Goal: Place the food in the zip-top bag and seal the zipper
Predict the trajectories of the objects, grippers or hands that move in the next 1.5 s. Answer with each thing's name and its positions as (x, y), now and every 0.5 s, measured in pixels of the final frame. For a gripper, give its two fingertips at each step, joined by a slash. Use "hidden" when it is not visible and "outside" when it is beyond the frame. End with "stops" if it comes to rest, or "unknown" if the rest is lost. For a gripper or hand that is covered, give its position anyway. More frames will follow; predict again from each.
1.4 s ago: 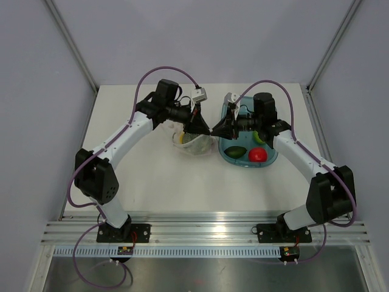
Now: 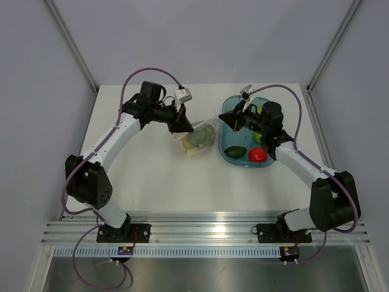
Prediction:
clear zip-top bag with food: (196, 135) (195, 133) (188, 117) (181, 99)
robot's left gripper: (193, 129)/(193, 130) (169, 127)/(169, 127) (155, 119)/(155, 119) (146, 91)/(146, 91)
robot's right gripper: (220, 115)/(220, 115) (223, 109)/(223, 109) (220, 101)/(220, 101) (210, 79)/(210, 79)

